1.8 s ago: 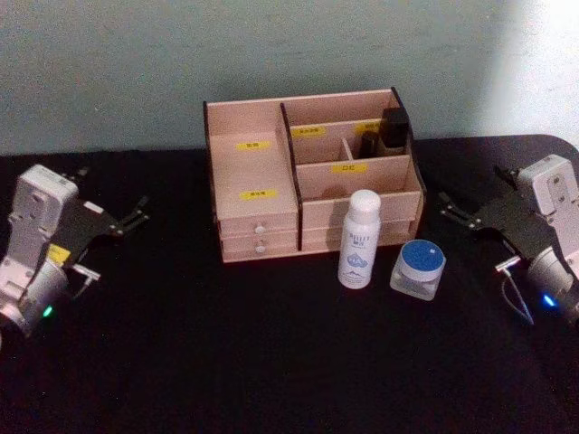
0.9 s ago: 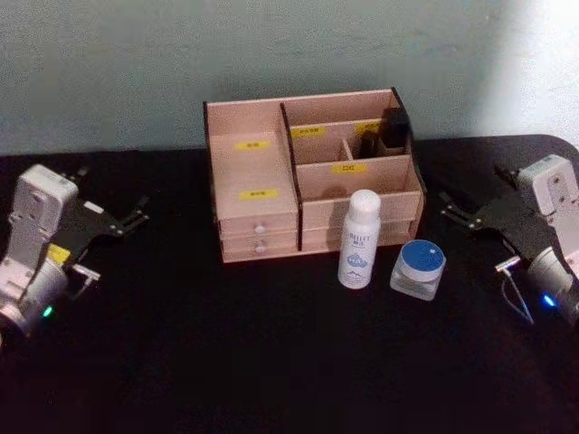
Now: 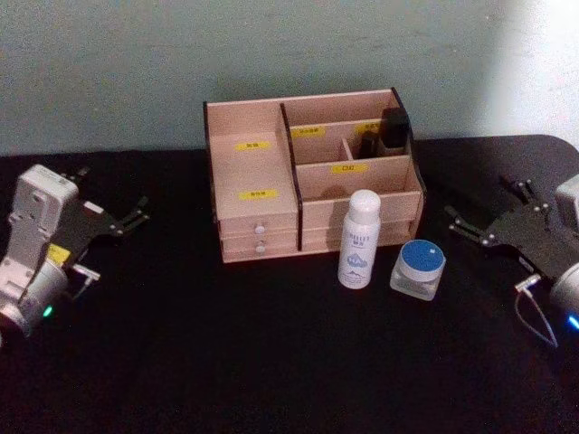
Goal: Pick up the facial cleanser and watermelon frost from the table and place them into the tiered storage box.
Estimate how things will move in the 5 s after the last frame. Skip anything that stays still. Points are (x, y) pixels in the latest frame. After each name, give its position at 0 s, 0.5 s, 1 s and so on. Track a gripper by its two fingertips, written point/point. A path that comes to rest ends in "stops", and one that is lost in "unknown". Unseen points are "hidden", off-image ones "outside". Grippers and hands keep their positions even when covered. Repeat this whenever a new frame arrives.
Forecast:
robot's right gripper: (451, 207)/(504, 176) (414, 237)/(461, 199) (379, 244)/(422, 206) (360, 247)/(400, 212) (347, 247)/(386, 212) (343, 248)/(381, 215) (340, 244)/(379, 212) (341, 244)/(379, 213) (348, 237)/(371, 218) stops

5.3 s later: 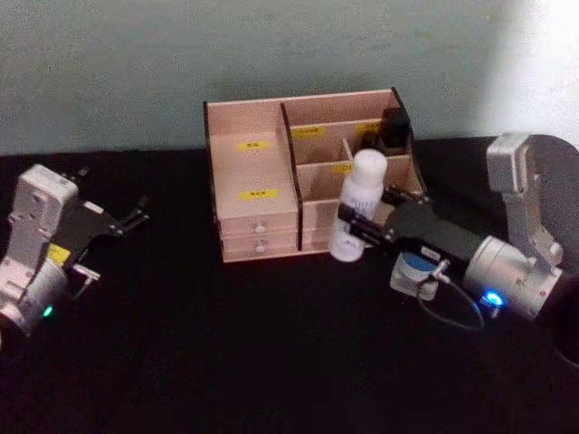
white spray bottle: (357, 206) (357, 153) (360, 116) (356, 101) (352, 96) (347, 94) (336, 100) (332, 108) (331, 114) (331, 120) (330, 125)
robot's right gripper: (344, 204)/(367, 185) (344, 151)/(369, 135) (347, 113)/(373, 99) (341, 101)/(368, 88) (340, 87)/(366, 75) (334, 87)/(360, 76) (323, 95)/(348, 84) (320, 103)/(344, 92) (318, 112)/(342, 100) (319, 118)/(343, 107) (318, 123)/(342, 112)

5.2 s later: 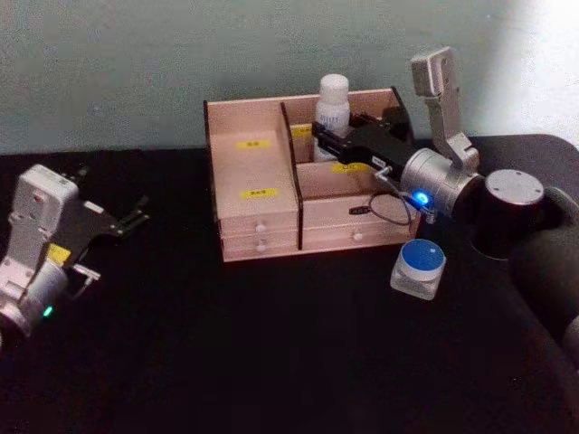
robot's right gripper: (318, 124)/(342, 113) (319, 124)/(342, 113) (312, 128)/(350, 110) (311, 129)/(351, 110) (322, 113)/(364, 91) (356, 127)/(398, 99) (405, 181)/(445, 150) (421, 235)/(458, 204) (415, 254)/(451, 224) (412, 261)/(448, 231) (407, 263)/(442, 233)

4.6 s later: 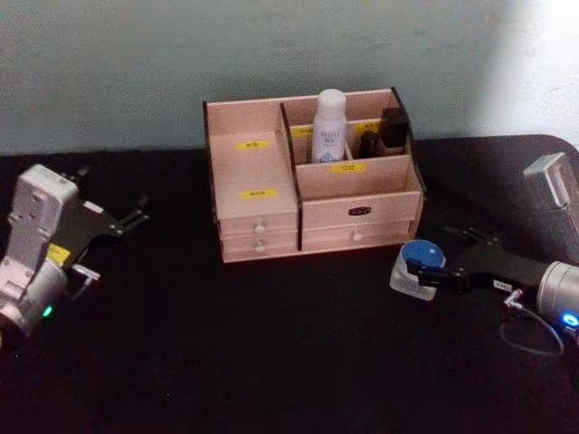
robot's right gripper: (411, 262)/(447, 232) (407, 263)/(442, 233) (405, 267)/(440, 238) (404, 270)/(438, 241) (405, 274)/(439, 245) (405, 273)/(440, 244) (405, 273)/(440, 244) (408, 269)/(435, 246) (408, 268)/(434, 247) (408, 269)/(433, 248) (401, 272)/(425, 249)

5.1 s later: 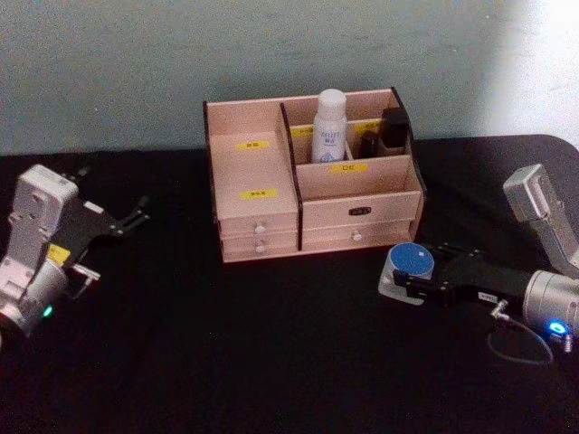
clear jar with blue lid: (406, 274) (378, 261) (343, 245) (313, 225) (291, 206) (277, 192) (267, 180) (258, 171) stops
robot's right gripper: (398, 272)/(421, 248) (374, 266)/(396, 239) (333, 246)/(353, 216) (303, 227)/(323, 195) (280, 205)/(301, 175) (267, 194)/(288, 166) (257, 180)/(278, 153) (248, 169)/(270, 144) stops

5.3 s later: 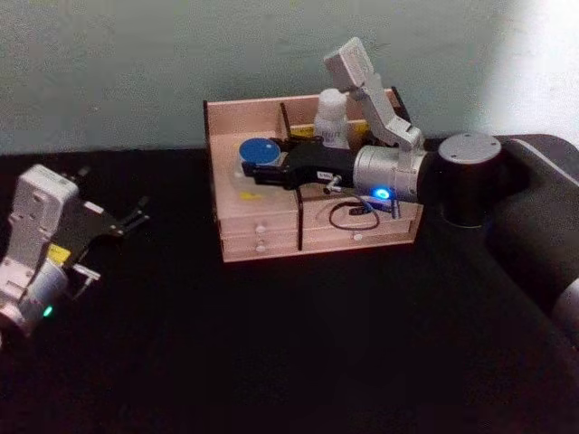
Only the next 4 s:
robot's right gripper: (247, 165)/(270, 143) (247, 165)/(270, 144) (244, 170)/(275, 140) (244, 170)/(275, 140) (247, 156)/(280, 122) (309, 171)/(341, 135) (421, 173)/(464, 148) (481, 177)/(536, 163) (478, 183)/(533, 170)

